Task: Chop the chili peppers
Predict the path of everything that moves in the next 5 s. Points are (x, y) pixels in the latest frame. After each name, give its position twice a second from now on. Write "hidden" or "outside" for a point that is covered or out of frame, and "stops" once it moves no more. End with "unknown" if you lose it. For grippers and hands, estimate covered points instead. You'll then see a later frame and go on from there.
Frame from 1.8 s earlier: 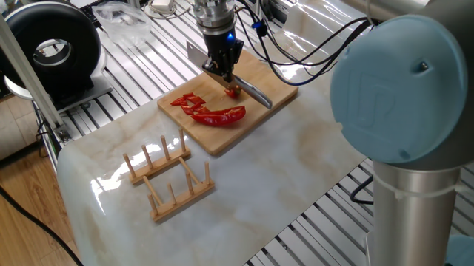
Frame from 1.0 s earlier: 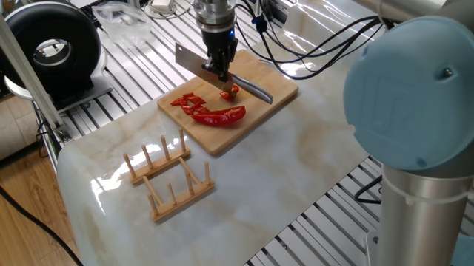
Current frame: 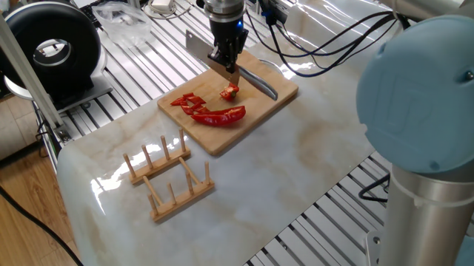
steel cleaver: (225, 65) (228, 66) (229, 68) (230, 69) (231, 69) (231, 71) (232, 72) (232, 72) (232, 70) stops

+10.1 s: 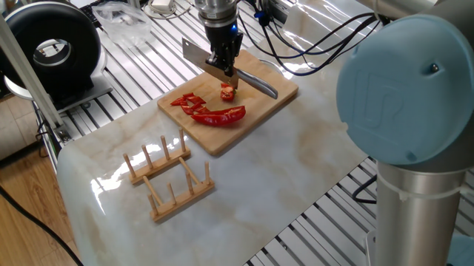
red chili stem-end piece: (227, 92) (228, 92) (228, 92) (229, 91) (225, 89) (223, 89) (221, 90) (218, 91) (218, 91) (216, 90) (213, 89)

